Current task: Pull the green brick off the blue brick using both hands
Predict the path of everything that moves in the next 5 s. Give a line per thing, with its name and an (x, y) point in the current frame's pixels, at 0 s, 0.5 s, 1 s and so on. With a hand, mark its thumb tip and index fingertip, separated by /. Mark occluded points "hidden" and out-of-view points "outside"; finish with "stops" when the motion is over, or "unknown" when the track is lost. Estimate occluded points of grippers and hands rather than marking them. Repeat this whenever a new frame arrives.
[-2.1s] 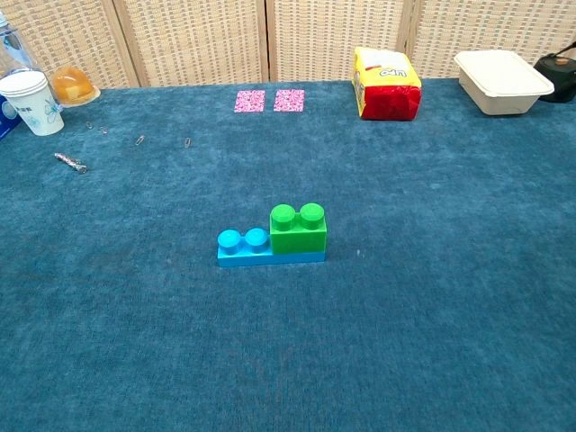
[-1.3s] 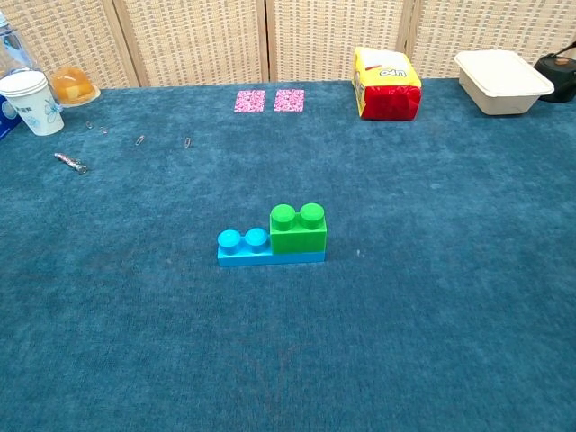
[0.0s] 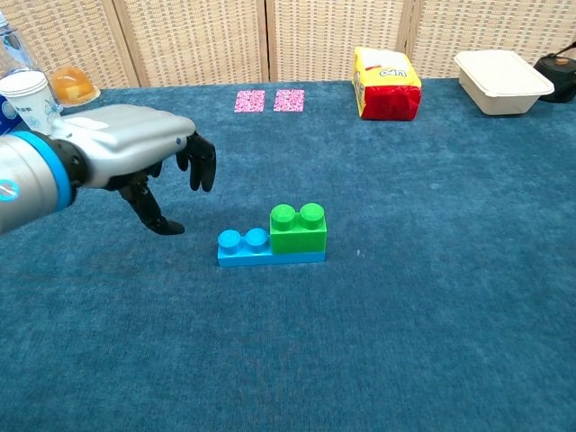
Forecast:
blue four-stud brick: (271, 247) (271, 247) (272, 242) (278, 237) (279, 235) (280, 224) (292, 171) (338, 158) (373, 176) (396, 177) (412, 179)
green two-stud brick: (298, 229) (298, 229) (298, 227) (302, 224) (303, 224) (306, 213) (323, 162) (375, 154) (413, 173) (438, 175) (455, 176)
left robot hand: (183, 229)/(207, 190) (215, 253)/(235, 214) (240, 247)/(257, 210) (262, 243)/(278, 209) (259, 243)/(272, 214) (261, 231)/(274, 202) (273, 177)/(289, 147) (317, 160)/(340, 131) (351, 179)/(374, 152) (375, 181)/(397, 154) (392, 185)/(413, 157)
right robot hand: outside outside outside outside outside outside outside outside (555, 183)/(526, 126) (516, 190)/(488, 132) (489, 191)/(465, 136)

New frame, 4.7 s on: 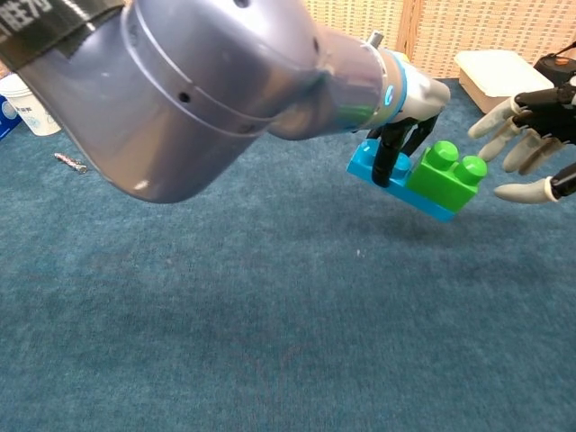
blue four-stud brick: (404, 179) (418, 178) (412, 176) (408, 176) (411, 180) (413, 179) (413, 179) (402, 178) (371, 164) (330, 167) (306, 188)
green two-stud brick: (445, 177) (461, 175) (455, 174) (451, 174) (455, 179) (457, 177) (457, 176) (481, 160) (505, 184) (507, 216) (506, 232)
left robot hand: (383, 185)/(404, 157) (398, 185)/(419, 157) (392, 182)/(414, 155) (388, 181)/(411, 154) (391, 185)/(414, 158) (393, 185)/(416, 158) (393, 185)/(416, 157) (382, 186)/(405, 156) (349, 171)/(373, 142) (309, 174)/(330, 145) (285, 196)/(304, 165)
right robot hand: (496, 191)/(470, 134) (484, 192)/(463, 137) (478, 193)/(461, 144) (471, 195)/(459, 150) (464, 193)/(458, 149) (466, 188)/(465, 153) (467, 184)/(470, 155) (491, 169)/(499, 141) (517, 191)/(521, 164) (520, 215)/(508, 184) (530, 208)/(506, 170)

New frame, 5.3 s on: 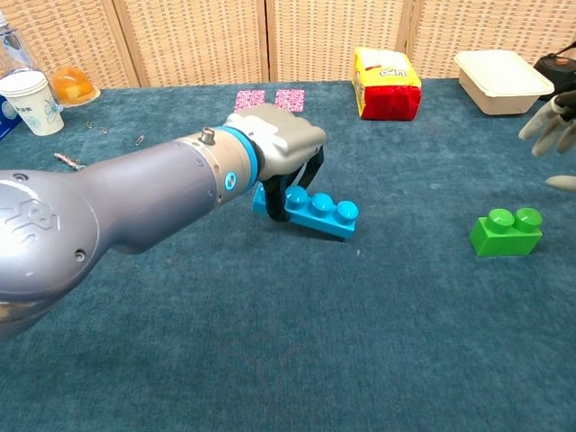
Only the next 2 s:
blue four-stud brick: (305, 212) (301, 227) stops
left robot hand: (284, 219)/(301, 188) (289, 225)/(316, 138) (194, 196)/(231, 99) (44, 191)/(82, 70) outside
right robot hand: (547, 182)/(520, 137) (560, 167)/(534, 121) (572, 156)/(547, 109) outside outside

